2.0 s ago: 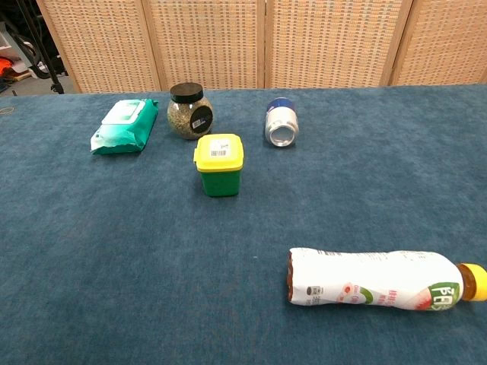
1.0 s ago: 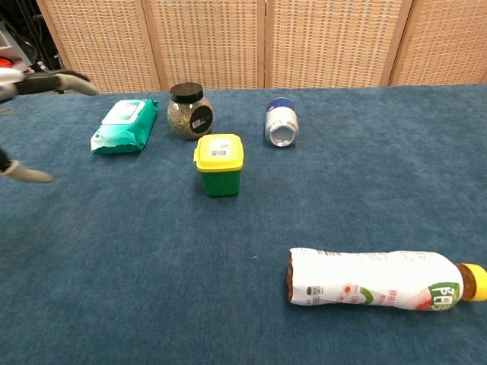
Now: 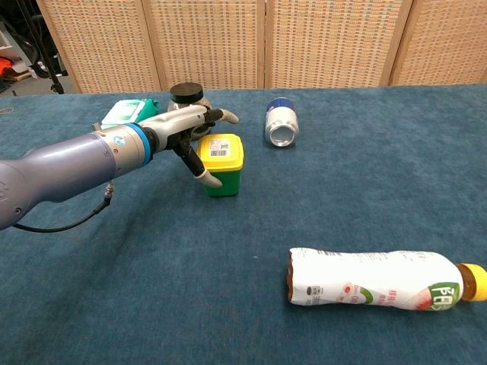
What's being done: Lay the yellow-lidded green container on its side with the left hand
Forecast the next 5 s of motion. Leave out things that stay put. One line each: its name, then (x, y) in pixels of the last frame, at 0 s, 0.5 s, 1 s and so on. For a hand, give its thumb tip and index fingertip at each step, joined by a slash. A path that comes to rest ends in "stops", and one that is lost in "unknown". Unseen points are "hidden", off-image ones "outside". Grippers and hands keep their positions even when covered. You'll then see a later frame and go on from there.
yellow-lidded green container: (221, 165) (204, 145) (150, 144) (65, 177) (13, 228) (3, 236) (8, 226) stops
left robot hand: (221, 185)/(238, 121) (205, 166)/(225, 114) (142, 166)/(182, 119) (41, 206)/(115, 162) (4, 259)/(61, 220) (0, 269)/(65, 224) (0, 243)/(64, 190) (0, 203)/(29, 125) (0, 206)/(21, 115) (3, 228)/(40, 139) (27, 240)/(58, 163)

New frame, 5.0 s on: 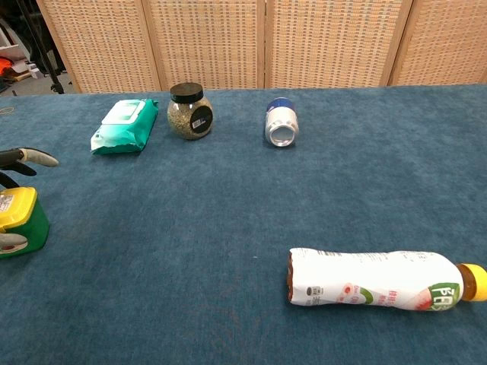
yellow-lidded green container: (9, 223) (11, 223) (33, 200) (46, 189) (68, 189) (68, 214) (46, 223) (36, 228) stops
left robot hand: (27, 240)/(58, 163) (34, 229)/(40, 191) (53, 211)/(59, 170) (49, 203)/(57, 162) (71, 184)/(72, 151) (75, 212)/(76, 179) (44, 206)/(57, 130) (34, 225)/(62, 144) (53, 271)/(115, 198) (37, 249)/(92, 187) (46, 246)/(76, 203)

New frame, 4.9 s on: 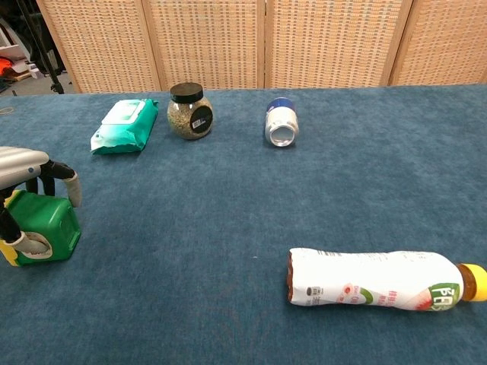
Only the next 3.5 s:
yellow-lidded green container: (37, 227) (30, 218) (66, 173) (69, 194) (71, 212) (67, 224) (62, 230) (62, 230)
left robot hand: (46, 249)/(78, 206) (46, 236)/(68, 193) (78, 175)/(84, 135) (77, 196)/(84, 156) (76, 215)/(86, 170) (61, 216)/(72, 142) (40, 202)/(44, 97) outside

